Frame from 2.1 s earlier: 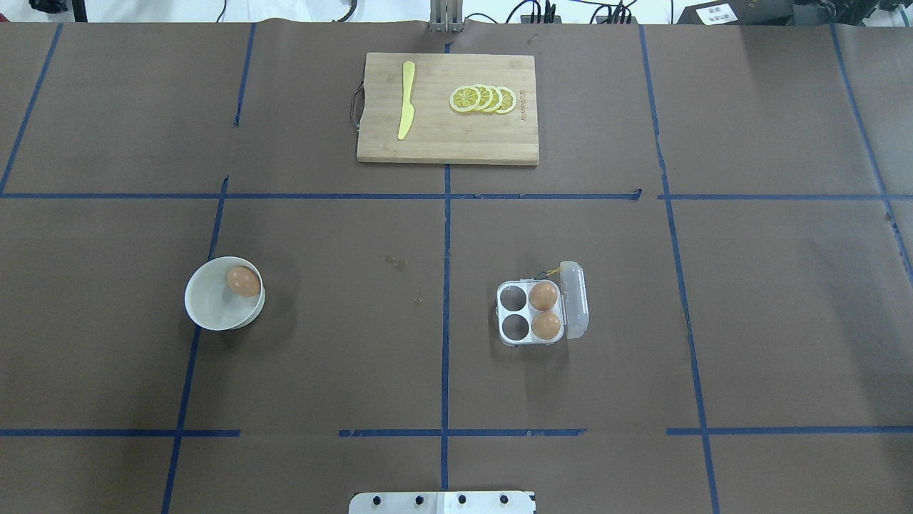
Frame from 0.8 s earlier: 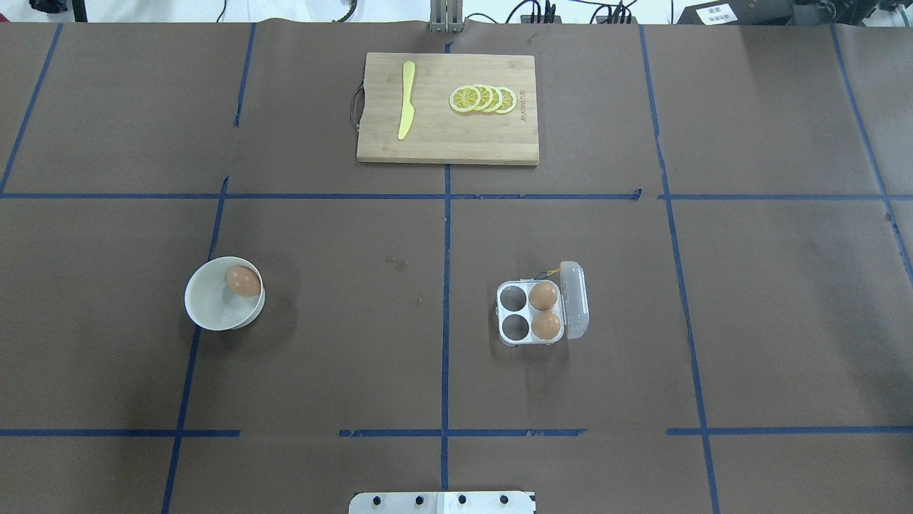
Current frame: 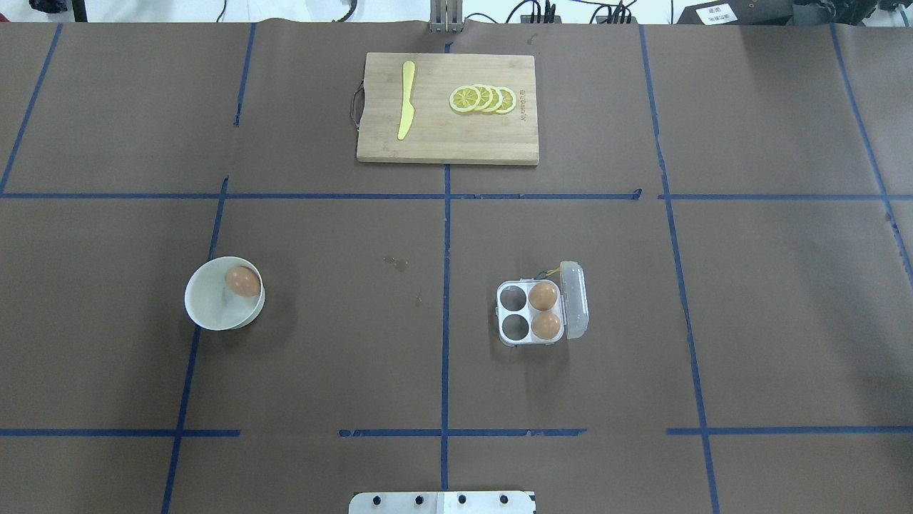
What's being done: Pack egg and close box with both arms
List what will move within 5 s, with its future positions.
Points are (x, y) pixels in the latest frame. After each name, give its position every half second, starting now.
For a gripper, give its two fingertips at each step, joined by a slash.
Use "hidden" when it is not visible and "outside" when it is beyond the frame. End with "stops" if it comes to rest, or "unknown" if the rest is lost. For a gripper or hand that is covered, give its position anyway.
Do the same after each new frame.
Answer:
robot's left gripper: outside outside/(23, 219) (97, 225)/(135, 247) (154, 262)/(197, 275) (192, 267)/(232, 278) (212, 274)/(247, 284) (214, 283)/(250, 293) (214, 286)/(249, 297) (219, 287)/(254, 298) (224, 286)/(259, 296) (229, 285)/(258, 294)

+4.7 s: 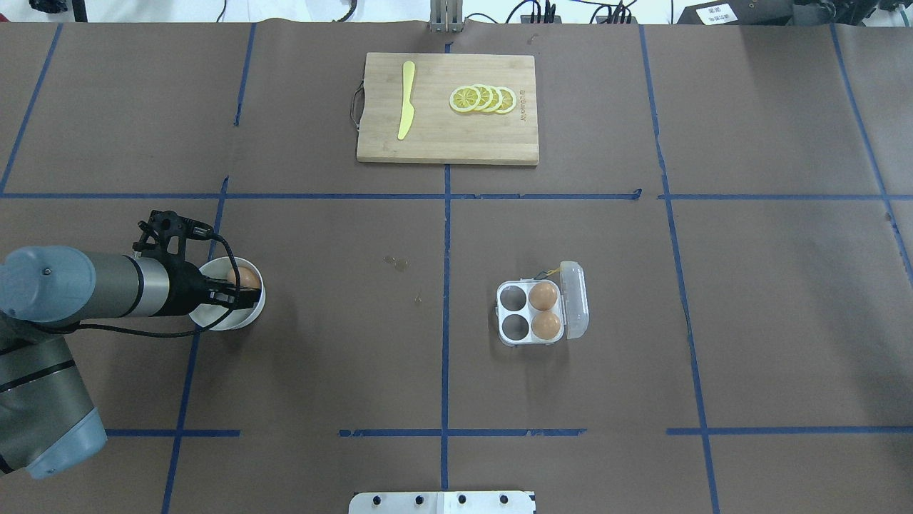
robot's left gripper: (226, 286)/(259, 295) (229, 285)/(257, 293) (230, 285)/(258, 294) (231, 287)/(257, 295) (231, 286)/(257, 294) (231, 285)/(254, 292) (228, 284)/(256, 293) (220, 277)/(253, 287) (220, 275)/(252, 280) (221, 272)/(252, 272) (220, 271)/(250, 269)

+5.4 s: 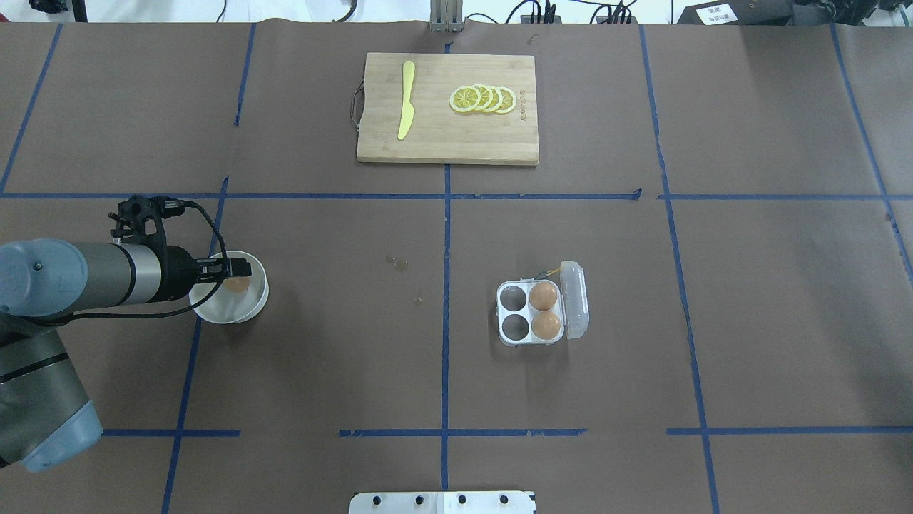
brown egg: (237, 277) (237, 277) (237, 277) (237, 277) (237, 277) (238, 275) (245, 266) (251, 257) (291, 246) (357, 235) (424, 224)
robot's left gripper: (219, 272)/(249, 269) (218, 273)/(249, 270) (218, 270)/(248, 267) (220, 270)/(248, 267) (221, 271)/(249, 268) (224, 268)/(247, 265) (224, 261)/(247, 259) (228, 253)/(251, 251) (277, 215)/(300, 213) (376, 212)/(400, 212) (425, 206)/(449, 217)

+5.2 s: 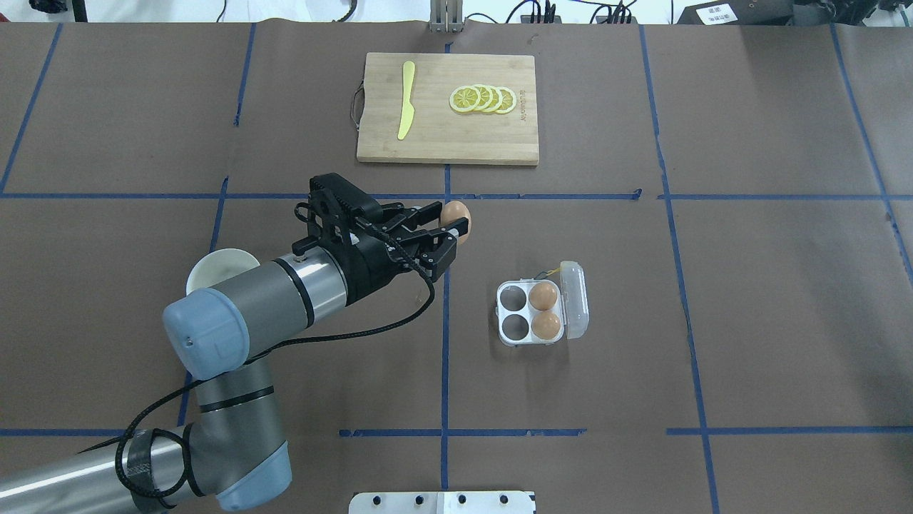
brown egg: (455, 218) (493, 233) (509, 265) (515, 295) (518, 305) (521, 313) (523, 314) (517, 320) stops
robot's left gripper: (444, 208)/(467, 223) (484, 217)/(505, 237) (505, 250)/(523, 274) (512, 280)/(527, 305) (515, 293)/(529, 317) (517, 299)/(531, 324) (519, 303)/(532, 326) (519, 301)/(533, 329) (520, 302)/(537, 334) (522, 295)/(543, 332) (514, 276)/(545, 315)

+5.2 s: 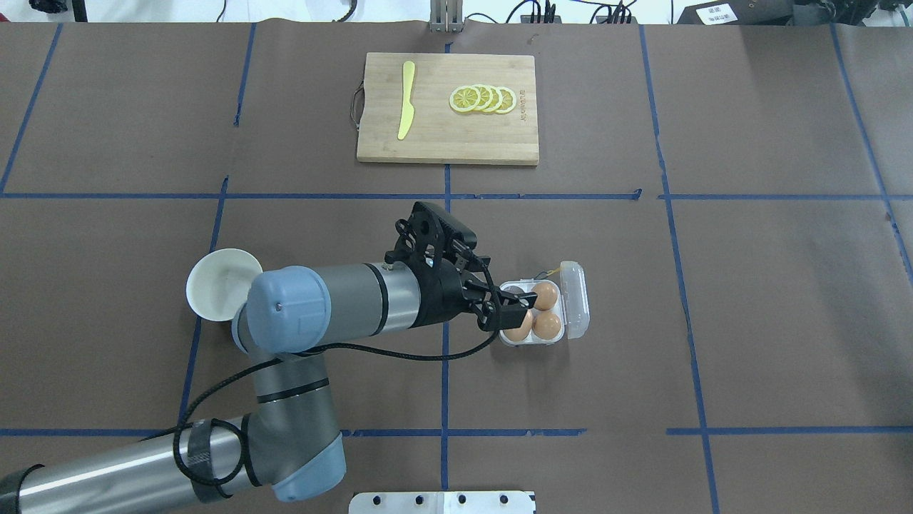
robot's left gripper: (491, 263)/(533, 299) (375, 195)/(427, 219) (182, 80)/(238, 118) outside/(15, 112) outside outside outside outside outside stops
robot's right gripper: outside outside outside outside outside outside (822, 217)/(874, 216) (663, 243)/(714, 247) (540, 282)/(592, 290) (506, 273)/(560, 283) (564, 252)/(621, 258)

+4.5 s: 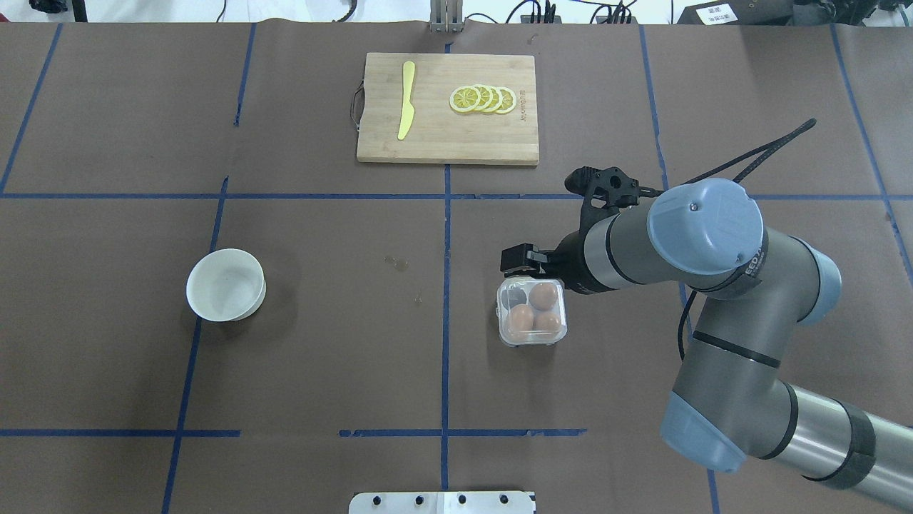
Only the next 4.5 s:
robot's right gripper: (510, 271)/(564, 281) (571, 250)/(628, 255) (702, 232)/(760, 224) (894, 225)/outside outside outside stops

